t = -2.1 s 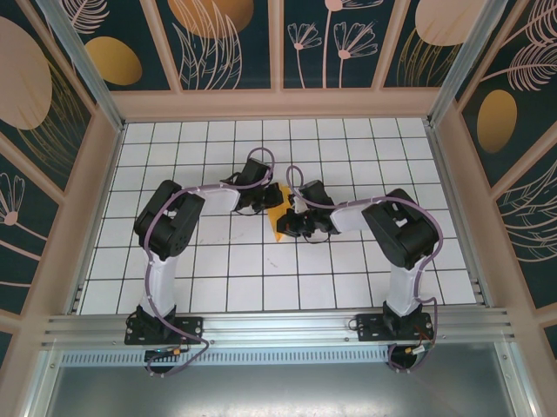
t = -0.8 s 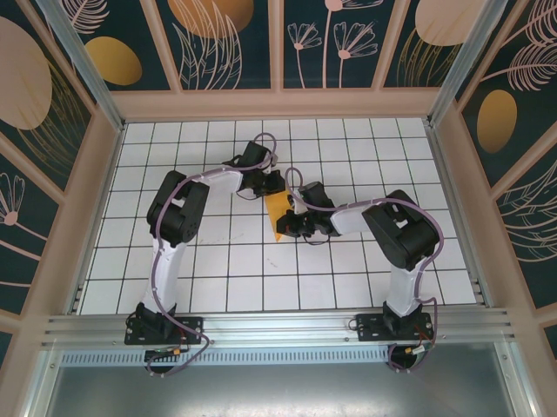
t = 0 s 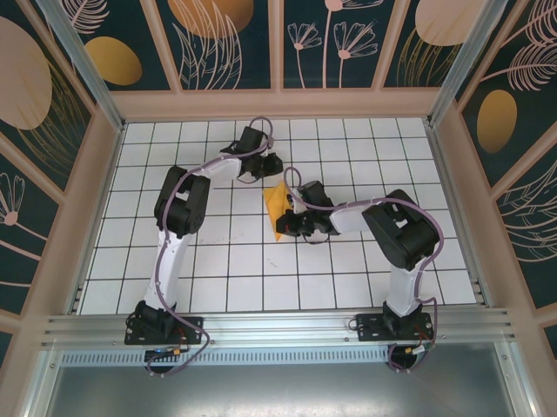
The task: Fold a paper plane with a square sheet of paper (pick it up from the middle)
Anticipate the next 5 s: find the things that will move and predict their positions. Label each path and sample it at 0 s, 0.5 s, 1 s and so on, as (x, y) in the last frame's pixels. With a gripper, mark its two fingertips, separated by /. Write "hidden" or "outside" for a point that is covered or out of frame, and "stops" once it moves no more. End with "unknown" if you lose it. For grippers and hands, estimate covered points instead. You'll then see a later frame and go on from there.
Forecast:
orange folded paper: (278, 207) (278, 207) (278, 207) (278, 207) (278, 207) (278, 207) (276, 207) (277, 208) (276, 209) (276, 215) (272, 228)
robot's left gripper: (277, 170)/(280, 169) (265, 158)/(267, 157) (280, 194)/(280, 194) (276, 203)/(276, 202) (276, 202)/(276, 202) (275, 201)/(275, 201) (271, 182)/(274, 181) (276, 207)/(280, 206) (270, 215)/(272, 214) (272, 222)/(273, 222) (270, 237)/(271, 236)
robot's right gripper: (276, 231)/(277, 231) (276, 230)/(276, 230) (276, 230)/(276, 230) (276, 230)/(276, 230) (276, 234)/(277, 234) (275, 234)/(275, 235) (298, 206)/(302, 208) (294, 207)/(298, 209) (290, 205)/(294, 208) (283, 208)/(288, 211) (290, 214)/(297, 216)

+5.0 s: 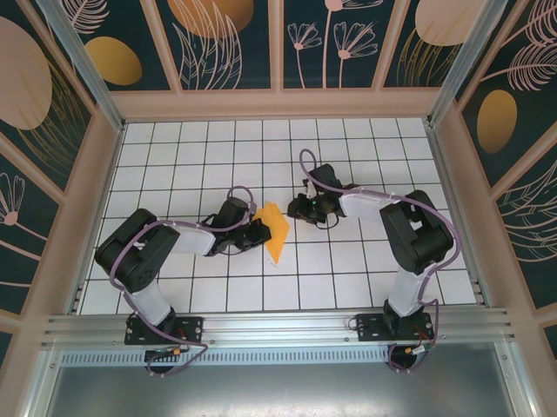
orange folded paper: (272, 228) (273, 231) (272, 231) (272, 234) (271, 234) (270, 233) (287, 215) (301, 218) (295, 231) (287, 237) (285, 241)
robot's left gripper: (270, 237)/(271, 236) (271, 240)/(272, 239) (271, 240)/(272, 239) (272, 242)/(272, 242) (273, 241)/(274, 240) (271, 242)/(272, 242) (267, 231)/(269, 229) (242, 219)/(246, 216) (230, 220)/(234, 218) (233, 227)/(237, 224) (239, 230)/(243, 228)
robot's right gripper: (290, 214)/(297, 217) (283, 223)/(290, 225) (276, 230)/(282, 231) (278, 233)/(284, 236) (273, 232)/(279, 234) (271, 233)/(275, 235) (278, 227)/(279, 227) (318, 206)/(318, 206) (286, 232)/(290, 230) (274, 237)/(283, 234) (272, 241)/(282, 238)

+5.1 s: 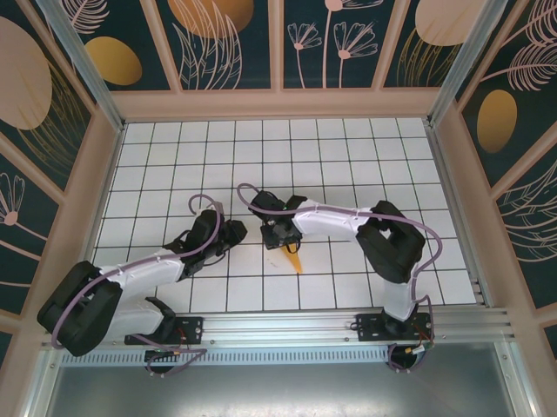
orange folded paper: (285, 242) (283, 246) (280, 246) (277, 246) (273, 246) (273, 246) (276, 245) (279, 244) (280, 244) (283, 241) (284, 239)
robot's left gripper: (240, 230)/(244, 228) (242, 230)/(245, 228) (241, 229)/(244, 227) (242, 231)/(245, 228) (242, 228)/(245, 226) (250, 231)/(252, 228) (252, 232)/(255, 229) (256, 238)/(263, 232) (267, 243)/(274, 238) (275, 239)/(275, 238) (277, 237)/(277, 236)
robot's right gripper: (272, 242)/(283, 239) (267, 246)/(280, 241) (264, 251)/(277, 244) (256, 253)/(271, 242) (268, 233)/(292, 223) (280, 250)/(281, 250) (291, 249)/(292, 249) (294, 249)/(294, 249) (294, 249)/(294, 249) (293, 239)/(295, 239) (279, 255)/(292, 249)

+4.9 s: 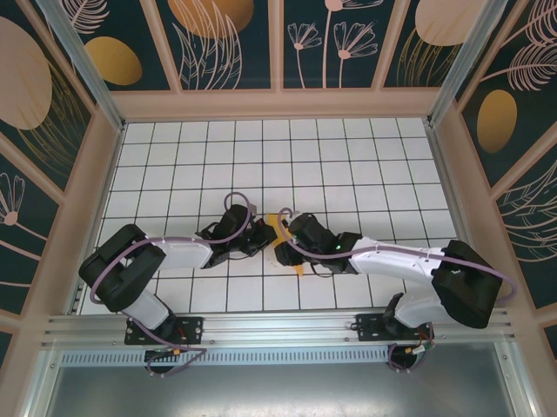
robot's left gripper: (277, 236)/(277, 236) (277, 236)/(278, 236) (277, 237)/(277, 236) (277, 236)/(278, 236) (277, 236)/(278, 236) (270, 234)/(277, 229) (256, 214)/(266, 209) (228, 214)/(250, 204) (246, 220)/(264, 214) (265, 231)/(276, 227) (280, 231)/(286, 228)
robot's right gripper: (280, 251)/(292, 246) (282, 257)/(295, 249) (289, 252)/(292, 250) (284, 253)/(294, 248) (287, 251)/(288, 251) (288, 254)/(289, 254) (289, 253)/(290, 253) (289, 252)/(289, 252) stops

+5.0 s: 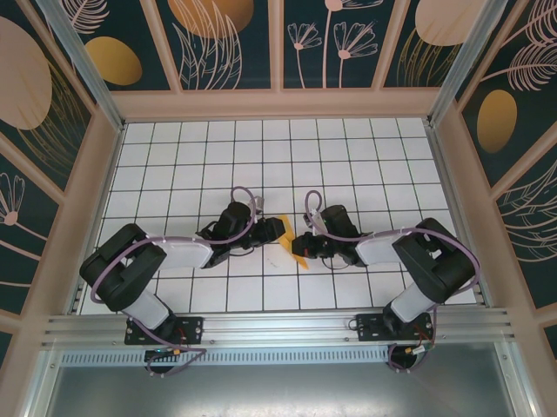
orange folded paper: (285, 238) (285, 235) (285, 233) (287, 232) (289, 230) stops
robot's left gripper: (280, 231)/(286, 228) (283, 229)/(288, 226) (284, 231)/(288, 229) (282, 228)/(287, 226) (284, 226)/(289, 224) (285, 225)/(290, 223) (286, 225)/(290, 223) (286, 225)/(290, 223) (286, 223)/(291, 221) (288, 221)/(295, 219) (290, 219)/(298, 216)
robot's right gripper: (290, 248)/(290, 248) (290, 244)/(290, 244) (291, 242)/(291, 242) (291, 241)/(293, 242) (295, 241)/(302, 241) (291, 241)/(304, 239) (291, 243)/(304, 237) (297, 242)/(302, 239) (296, 239)/(296, 239) (289, 242)/(290, 242) (293, 243)/(294, 244)

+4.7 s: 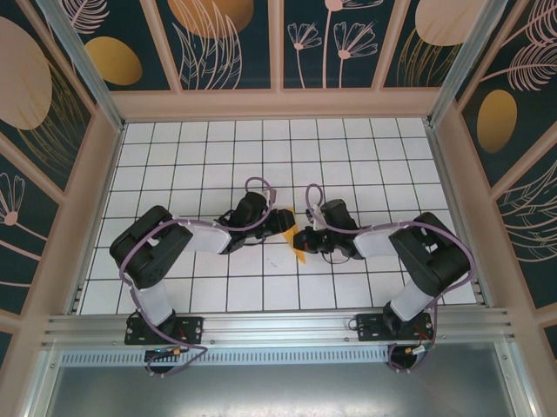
robot's right gripper: (292, 244)/(292, 244) (293, 244)/(293, 244) (293, 242)/(294, 242) (295, 237)/(301, 238) (294, 238)/(307, 237) (297, 239)/(303, 238) (301, 242)/(301, 242) (298, 238)/(298, 238) (297, 238)/(297, 238) (296, 234)/(306, 234) (296, 240)/(307, 239)

